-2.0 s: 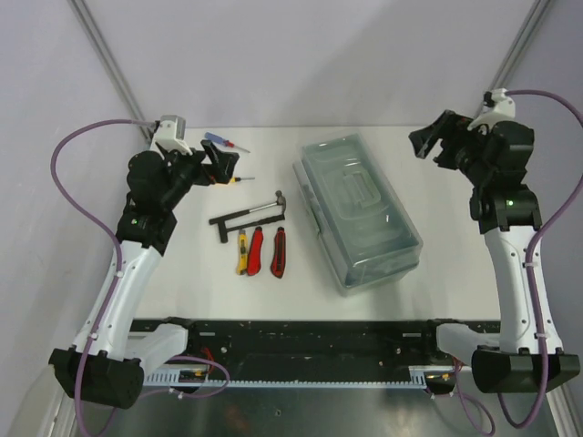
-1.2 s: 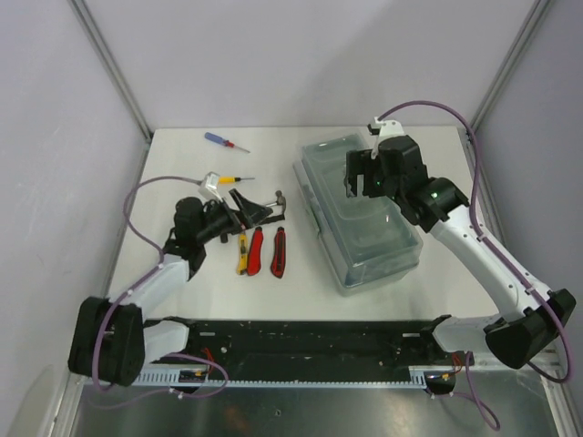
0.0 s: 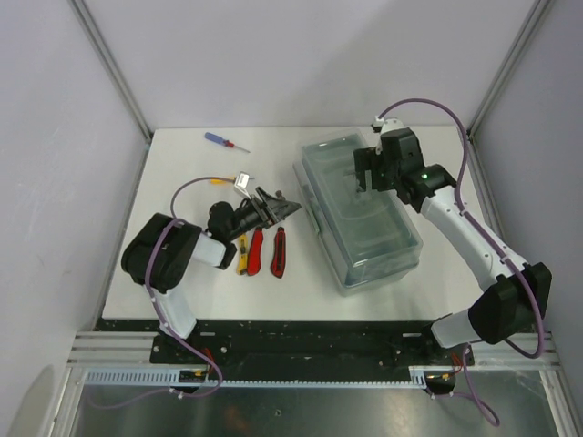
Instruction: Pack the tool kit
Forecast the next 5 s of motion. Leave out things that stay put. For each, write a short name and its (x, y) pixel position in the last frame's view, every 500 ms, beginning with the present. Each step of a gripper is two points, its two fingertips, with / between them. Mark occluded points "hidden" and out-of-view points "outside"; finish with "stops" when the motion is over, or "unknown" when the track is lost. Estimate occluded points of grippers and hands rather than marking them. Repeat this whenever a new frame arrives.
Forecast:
translucent green toolbox: (357, 212) (359, 211) (371, 212) (377, 213) (377, 213) (377, 213) (377, 213) (377, 213) (377, 213) (376, 211) (370, 207)
robot's left gripper: (293, 209)/(300, 204) (292, 209)/(300, 204) (298, 211)/(305, 205) (304, 204)/(311, 197) (317, 216)/(321, 202) (333, 213)/(335, 199) (333, 218)/(334, 206) (333, 219)/(335, 207) (333, 217)/(334, 208) (331, 217)/(332, 208) (326, 214)/(328, 205)
robot's right gripper: (360, 181)/(392, 176) (366, 185)/(393, 183) (393, 189)/(415, 195) (402, 178)/(435, 185) (383, 185)/(416, 187) (381, 187)/(414, 186) (381, 182)/(414, 182) (372, 178)/(395, 176) (372, 191)/(383, 190) (370, 192)/(379, 191) (361, 186)/(370, 185)

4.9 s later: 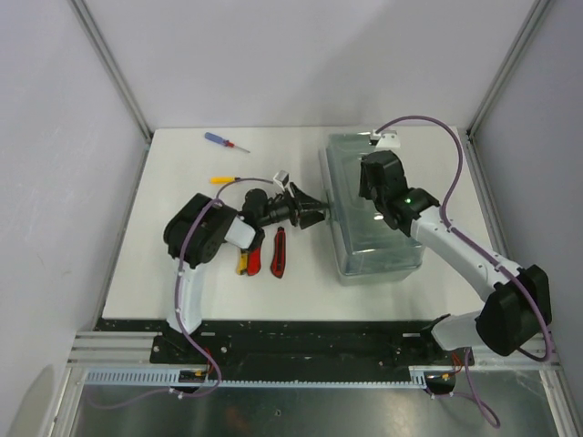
translucent green toolbox: (371, 208) (364, 204) (363, 203) (359, 201) (356, 200) stops
robot's left gripper: (328, 215)/(329, 206) (321, 215)/(324, 206) (319, 211)/(323, 207) (314, 218)/(319, 208) (312, 205)/(314, 191) (313, 204)/(313, 191) (313, 202)/(313, 192) (309, 203)/(312, 193) (307, 202)/(312, 193) (307, 201)/(312, 191) (305, 205)/(308, 189)
robot's right gripper: (363, 186)/(372, 186) (356, 183)/(366, 183) (355, 182)/(365, 183) (350, 178)/(360, 180) (347, 177)/(357, 178) (346, 175)/(357, 176) (346, 175)/(356, 176) stops

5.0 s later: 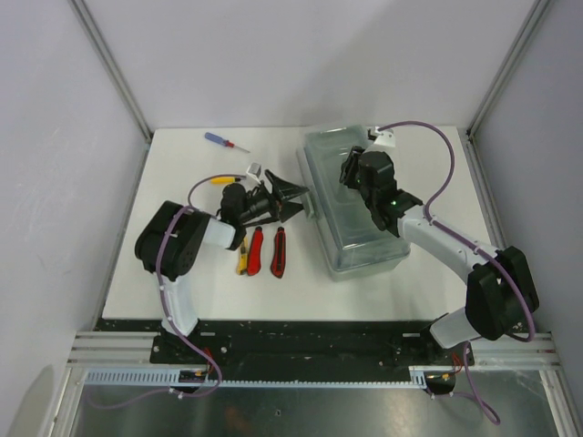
robot's left gripper: (305, 205)/(308, 189) (300, 221)/(306, 207) (294, 223)/(303, 212) (292, 208)/(304, 198) (288, 215)/(301, 205) (288, 214)/(301, 205) (289, 215)/(299, 207) (289, 217)/(299, 209) (283, 206)/(295, 197) (290, 188)/(302, 178) (309, 189)/(322, 182)
robot's right gripper: (342, 173)/(352, 175) (341, 173)/(352, 175) (343, 178)/(361, 179) (338, 197)/(369, 190) (335, 194)/(362, 185) (319, 199)/(342, 190) (325, 195)/(330, 193) (334, 184)/(337, 183) (323, 178)/(340, 171) (386, 180)/(417, 186) (369, 190)/(392, 198)

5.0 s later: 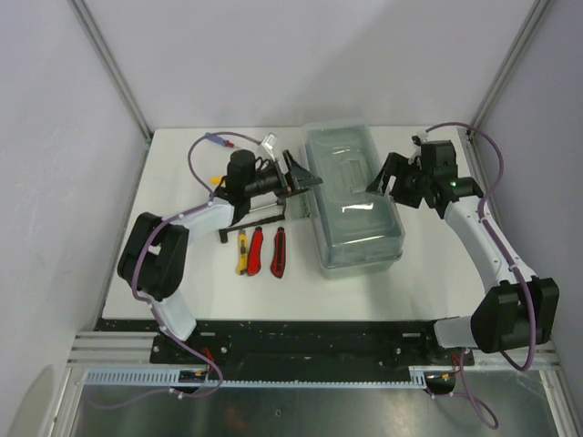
robot's left gripper: (310, 188)/(322, 181) (311, 167)/(321, 162) (309, 179)/(318, 176) (292, 200)/(302, 191) (296, 211)/(304, 200) (301, 213)/(302, 203) (300, 210)/(300, 202) (300, 212)/(299, 201) (300, 215)/(300, 207) (301, 210)/(300, 203) (299, 191)/(299, 184)

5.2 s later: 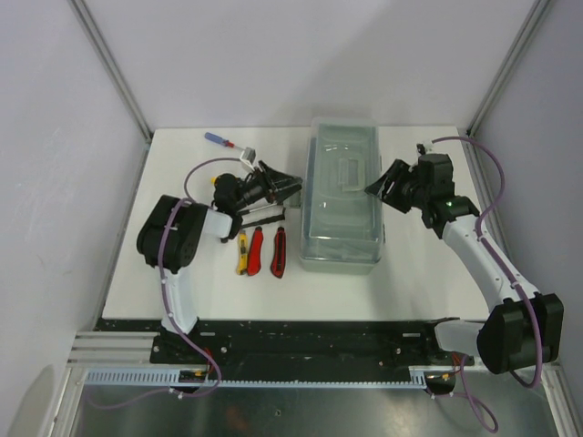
translucent green toolbox: (342, 195) (341, 193) (341, 192) (341, 192) (347, 192) (355, 193) (359, 194) (359, 194) (358, 194) (358, 195) (364, 195)
robot's left gripper: (300, 185)/(301, 179) (297, 185)/(300, 176) (299, 185)/(303, 176) (302, 181)/(304, 177) (307, 176)/(306, 171) (321, 193)/(320, 188) (294, 173)/(292, 165) (284, 202)/(292, 190) (306, 200)/(310, 196) (307, 197)/(307, 197) (302, 191)/(312, 180)
robot's right gripper: (367, 192)/(380, 199) (366, 190)/(379, 198) (366, 189)/(378, 197) (366, 188)/(379, 196) (368, 186)/(382, 194) (381, 183)/(399, 189) (368, 151)/(400, 148) (314, 180)/(345, 163) (314, 182)/(345, 167) (316, 183)/(345, 170) (316, 186)/(347, 172)

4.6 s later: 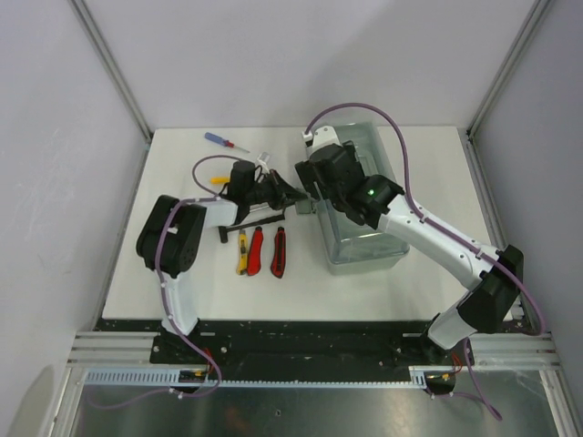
translucent green toolbox: (357, 196) (367, 195) (377, 195) (383, 195) (383, 195) (383, 195) (385, 194) (382, 191) (371, 186) (363, 184) (362, 183)
robot's left gripper: (306, 197)/(306, 197) (299, 191)/(310, 180) (286, 189)/(297, 179) (292, 194)/(304, 184) (295, 192)/(307, 183) stops
robot's right gripper: (316, 183)/(346, 170) (316, 193)/(345, 176) (329, 207)/(355, 190) (360, 188)/(390, 181) (392, 156)/(404, 157) (389, 163)/(401, 163) (400, 173)/(415, 175) (395, 171)/(409, 178) (385, 160)/(393, 169) (375, 151)/(382, 160) (367, 158)/(378, 163)

